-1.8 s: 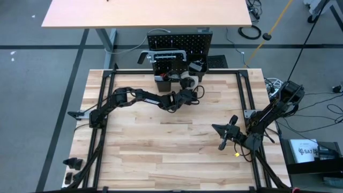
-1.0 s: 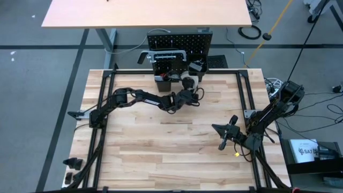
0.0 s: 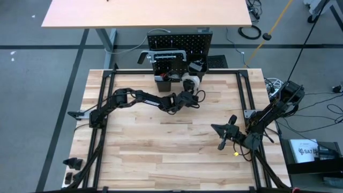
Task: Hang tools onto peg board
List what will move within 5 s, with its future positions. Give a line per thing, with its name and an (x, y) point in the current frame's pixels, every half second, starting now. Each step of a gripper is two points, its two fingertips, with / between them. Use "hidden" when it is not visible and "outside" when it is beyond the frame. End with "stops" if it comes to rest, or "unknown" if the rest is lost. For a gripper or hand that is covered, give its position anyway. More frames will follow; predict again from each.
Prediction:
robot's left gripper: (195, 83)/(194, 90) (196, 82)/(195, 89) (195, 81)/(194, 88) (194, 80)/(194, 87) (193, 79)/(194, 87) (195, 77)/(196, 85) (194, 78)/(195, 86) (194, 78)/(195, 86) (195, 81)/(196, 89) (197, 88)/(198, 96) (195, 91)/(198, 101)

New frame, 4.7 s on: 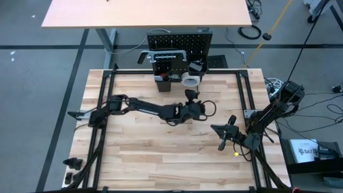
robot's left gripper: (200, 92)/(201, 100) (185, 93)/(189, 103) (159, 100)/(164, 111) (147, 100)/(151, 111) (144, 101)/(146, 111) (142, 100)/(144, 110) (142, 103)/(143, 112) stops
robot's right gripper: (211, 126)/(211, 126) (210, 127)/(210, 127) (209, 120)/(209, 120) (217, 105)/(217, 105) (219, 106)/(219, 106) (216, 111)/(216, 111) (214, 111)/(214, 111) (213, 112)/(213, 112) (213, 113)/(213, 113) (213, 109)/(213, 109) (213, 109)/(213, 109)

